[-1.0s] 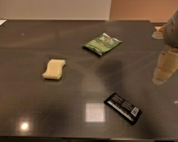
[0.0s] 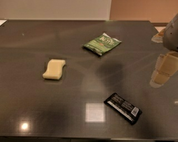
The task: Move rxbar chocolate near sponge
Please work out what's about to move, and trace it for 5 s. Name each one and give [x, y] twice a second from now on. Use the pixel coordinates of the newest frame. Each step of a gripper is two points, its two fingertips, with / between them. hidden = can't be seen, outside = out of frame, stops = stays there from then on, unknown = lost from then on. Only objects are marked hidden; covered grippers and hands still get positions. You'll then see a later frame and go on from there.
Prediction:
black RXBAR chocolate bar: [123, 108] [123, 108] [123, 108] [123, 108] [123, 108] [123, 110] [121, 113] [122, 104] [118, 98] [110, 88] [100, 79]
robot gripper: [155, 85]/[152, 40] [147, 99]/[148, 50] [139, 111]/[141, 60] [132, 127]/[132, 75] [127, 138]/[127, 86] [124, 129]/[125, 93] [122, 121]/[122, 102] [122, 109]/[122, 97] [120, 99]/[119, 96] [111, 88]/[110, 84] [100, 78]/[99, 75]

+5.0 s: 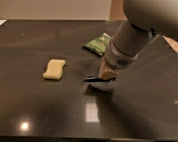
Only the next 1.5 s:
black RXBAR chocolate bar: [100, 79] [88, 73] [80, 69] [76, 66]
robot gripper: [100, 78]/[99, 75] [88, 72]/[87, 69] [80, 67]/[79, 64] [76, 65]/[75, 62]

